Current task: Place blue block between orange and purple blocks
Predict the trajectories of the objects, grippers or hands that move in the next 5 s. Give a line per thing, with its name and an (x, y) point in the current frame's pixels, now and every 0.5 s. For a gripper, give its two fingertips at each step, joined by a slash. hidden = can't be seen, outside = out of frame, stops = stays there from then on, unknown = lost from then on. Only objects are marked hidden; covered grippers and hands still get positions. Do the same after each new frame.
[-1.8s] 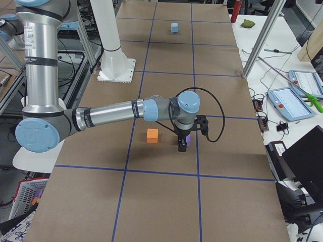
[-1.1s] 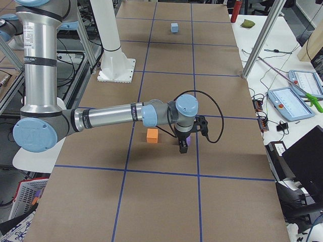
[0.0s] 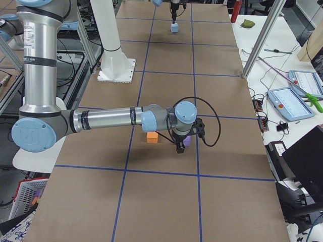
light blue block: (175, 28) (175, 28) (175, 29) (176, 33) (178, 37) (179, 58) (177, 74) (174, 81) (172, 86) stops
robot's left gripper: (172, 18)/(173, 23) (173, 22)/(174, 27) (173, 24)/(174, 29) (172, 27)/(173, 30) (176, 33)/(177, 35) (176, 56)/(177, 59) (174, 78)/(174, 83) (170, 82)/(169, 87) (172, 76)/(171, 84) (181, 57)/(181, 63) (183, 44)/(184, 49)
robot's right gripper: (176, 133)/(178, 149) (175, 132)/(178, 148) (175, 132)/(178, 148) (176, 131)/(179, 146) (177, 126)/(180, 141) (178, 121)/(181, 136) (178, 118)/(181, 132) (179, 116)/(182, 130) (180, 109)/(183, 123) (180, 93)/(181, 104) (177, 80)/(176, 91)

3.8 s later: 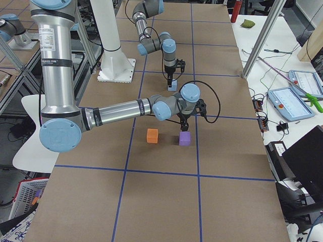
light blue block: (172, 86) (172, 86) (172, 86) (172, 86) (172, 86) (172, 86) (172, 86) (176, 97) (180, 107) (179, 117) (176, 126)
robot's left gripper: (171, 79)/(170, 87) (177, 65)/(177, 72) (183, 46)/(184, 51) (183, 43)/(184, 49) stops
robot's right gripper: (179, 114)/(182, 128) (181, 99)/(182, 111) (178, 83)/(178, 94) (174, 77)/(173, 87) (171, 78)/(170, 88) (171, 80)/(171, 90) (171, 84)/(170, 91) (176, 82)/(175, 89) (180, 103)/(179, 111) (176, 119)/(175, 127) (174, 126)/(173, 135)

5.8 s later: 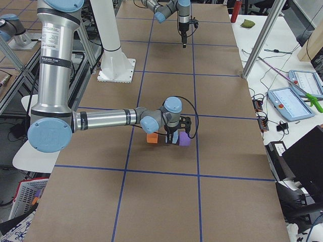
robot's left gripper: (182, 43)/(184, 48) (182, 43)/(183, 48) (182, 43)/(183, 48) (182, 43)/(183, 48) (183, 42)/(184, 47) (186, 35)/(186, 40) (186, 16)/(185, 21) (189, 0)/(185, 5) outside/(182, 3) outside outside/(180, 0)
robot's right gripper: (170, 133)/(169, 142) (169, 134)/(168, 142) (168, 135)/(167, 143) (167, 135)/(167, 144) (168, 134)/(167, 145) (170, 127)/(169, 141) (176, 133)/(176, 148) (183, 134)/(184, 150) (188, 135)/(190, 151) (185, 138)/(187, 154) (183, 138)/(186, 153)

